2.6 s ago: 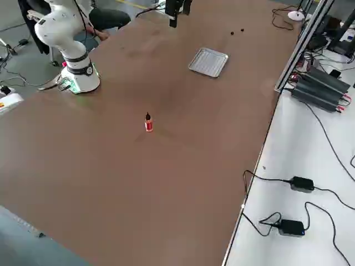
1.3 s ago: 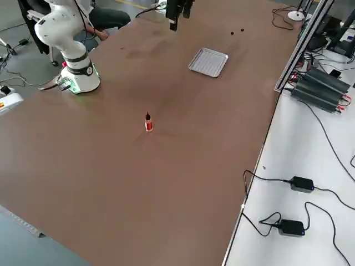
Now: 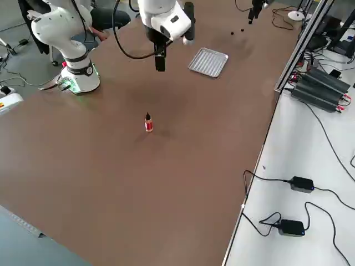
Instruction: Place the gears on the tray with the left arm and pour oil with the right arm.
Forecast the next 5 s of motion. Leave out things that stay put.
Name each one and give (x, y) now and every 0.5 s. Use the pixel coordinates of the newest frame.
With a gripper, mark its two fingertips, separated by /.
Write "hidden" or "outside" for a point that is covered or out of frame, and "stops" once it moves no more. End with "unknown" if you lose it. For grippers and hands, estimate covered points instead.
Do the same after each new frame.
left gripper: (160, 70)/(188, 43) (158, 87)/(179, 64) (155, 102)/(168, 81) (155, 114)/(154, 97) (154, 119)/(143, 106) (154, 123)/(137, 113) (153, 127)/(136, 117) (152, 129)/(136, 119) (153, 126)/(139, 117) (154, 123)/(142, 117) (154, 122)/(144, 117)
right gripper: (250, 23)/(256, 18) (238, 31)/(245, 26) (232, 34)/(239, 28) (231, 34)/(237, 29) (230, 34)/(235, 29) (230, 35)/(234, 30) (229, 35)/(233, 31) (229, 35)/(233, 31) (230, 35)/(233, 31) stops

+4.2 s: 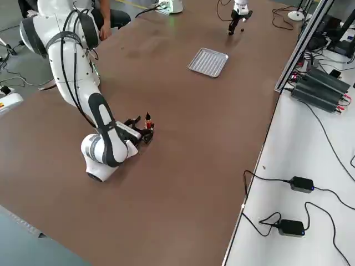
small red oil bottle: (149, 123) (149, 123) (149, 123) (149, 123) (149, 123) (149, 123) (151, 121) (158, 114) (164, 108) (175, 99) (186, 88)
small black gear: (232, 33) (232, 33) (230, 36) (228, 39) (226, 42) (218, 50) (214, 56) (213, 58) (212, 60) stops
left gripper: (154, 125)/(140, 117) (154, 122)/(144, 116) (154, 122)/(144, 117) (154, 122)/(145, 118) (154, 122)/(146, 119) (154, 122)/(146, 119) (156, 119)/(149, 117) (162, 113)/(155, 112) (168, 107)/(161, 106) (179, 98)/(171, 97) (191, 88)/(182, 87)
right gripper: (230, 35)/(233, 32) (231, 34)/(233, 32) (229, 37)/(231, 35) (227, 40)/(229, 38) (225, 43)/(227, 41) (218, 51)/(220, 49) (213, 57)/(215, 55) (212, 59)/(214, 57) (212, 62)/(214, 59) (224, 50)/(226, 47) (240, 34)/(242, 31)

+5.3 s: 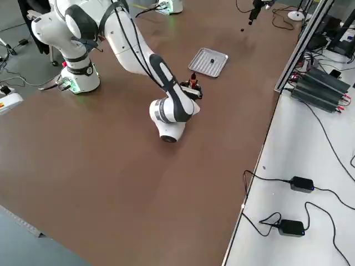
small red oil bottle: (193, 82) (193, 74) (191, 69) (189, 64) (186, 59) (187, 57) (188, 56) (189, 54) (190, 52) stops
small black gear: (242, 30) (242, 30) (242, 30) (242, 30) (242, 30) (242, 30) (243, 29) (243, 28) (231, 40) (220, 51) (218, 55)
left gripper: (197, 82)/(189, 81) (197, 76)/(189, 74) (195, 71)/(188, 68) (192, 67)/(185, 63) (190, 62)/(183, 57) (191, 60)/(184, 55) (192, 58)/(185, 54) (192, 57)/(186, 52) (193, 55)/(187, 50) (194, 54)/(188, 48) (194, 53)/(188, 47)
right gripper: (250, 24)/(251, 22) (246, 28)/(248, 25) (244, 30)/(246, 27) (242, 31)/(244, 28) (241, 32)/(243, 29) (241, 31)/(244, 28) (242, 30)/(244, 28) (243, 29)/(245, 27) (230, 41)/(232, 39) (220, 52)/(221, 50) (218, 56)/(219, 53)

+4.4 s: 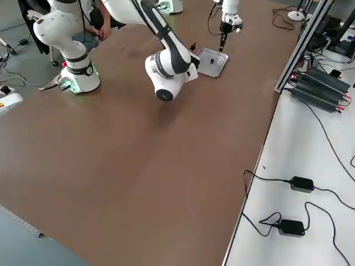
small red oil bottle: (191, 50) (191, 50) (191, 49) (195, 46) (199, 42) (202, 38) (205, 33) (208, 33) (210, 38) (210, 42) (210, 45)
small black gear: (221, 50) (219, 54) (217, 58) stops
left gripper: (194, 54)/(187, 48) (194, 53)/(188, 47) (194, 52)/(188, 47) (198, 49)/(192, 43) (201, 45)/(196, 39) (205, 41)/(201, 35) (208, 37)/(205, 30) (211, 35)/(208, 29) (214, 38)/(208, 34) (215, 43)/(208, 39) (215, 47)/(208, 43)
right gripper: (220, 51)/(222, 49) (218, 55)/(220, 53) (216, 59)/(217, 57) (222, 53)/(224, 51) (227, 49)/(229, 47) outside outside outside outside outside outside

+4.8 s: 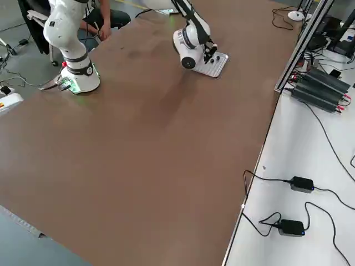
small red oil bottle: (210, 45) (209, 46) (209, 48) (208, 49) hidden hidden hidden (175, 90) (170, 93) (165, 98) (159, 102)
left gripper: (215, 47)/(209, 42) (215, 48)/(208, 44) (214, 50)/(207, 46) (213, 52)/(206, 48) (212, 59)/(205, 55) (209, 67)/(202, 62) (196, 79)/(189, 73) (182, 91)/(177, 84) (175, 96)/(169, 90) (169, 100)/(162, 96) (163, 104)/(156, 101)

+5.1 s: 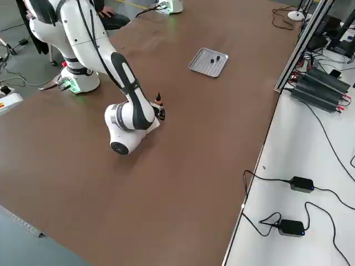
small red oil bottle: (158, 103) (157, 104) (156, 106) (155, 107) (154, 109) stops
left gripper: (162, 105)/(154, 103) (161, 106)/(153, 104) (160, 107)/(152, 105) (159, 108)/(151, 105) (161, 109)/(149, 103) (162, 111)/(147, 105) (162, 114)/(144, 107) (162, 113)/(145, 104) (168, 102)/(158, 83) (174, 91)/(172, 61) (179, 82)/(183, 44)

